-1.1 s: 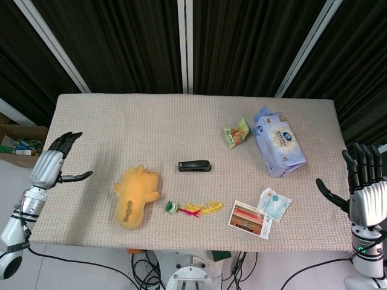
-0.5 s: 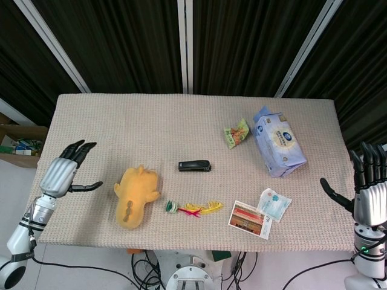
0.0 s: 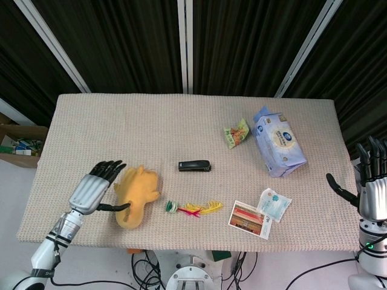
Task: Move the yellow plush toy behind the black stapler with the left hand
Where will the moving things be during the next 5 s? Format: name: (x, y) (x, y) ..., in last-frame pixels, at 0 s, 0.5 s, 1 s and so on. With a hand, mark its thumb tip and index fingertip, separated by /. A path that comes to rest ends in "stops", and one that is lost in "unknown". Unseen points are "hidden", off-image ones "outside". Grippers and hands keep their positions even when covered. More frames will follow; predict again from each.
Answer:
yellow plush toy: (135, 196) (135, 196) (134, 198) (132, 198) (133, 195) (150, 153) (174, 132) (192, 134) (191, 137) (193, 133) (195, 133)
left robot hand: (129, 205)/(126, 164) (144, 209)/(145, 169) (143, 207)/(148, 169) (141, 204)/(147, 176) (139, 201)/(148, 174) (156, 160)/(164, 131) (180, 138)/(187, 110) (198, 138)/(204, 114) (198, 142)/(204, 116) (199, 139)/(206, 101) (197, 137)/(204, 99)
right robot hand: (328, 175)/(359, 144) (325, 174)/(354, 144) (325, 173)/(351, 143) (324, 174)/(349, 144) (325, 175)/(350, 144) (328, 175)/(355, 145) (330, 175)/(357, 145) (332, 174)/(360, 144) (333, 174)/(362, 144) (331, 174)/(359, 144) (330, 175)/(358, 145)

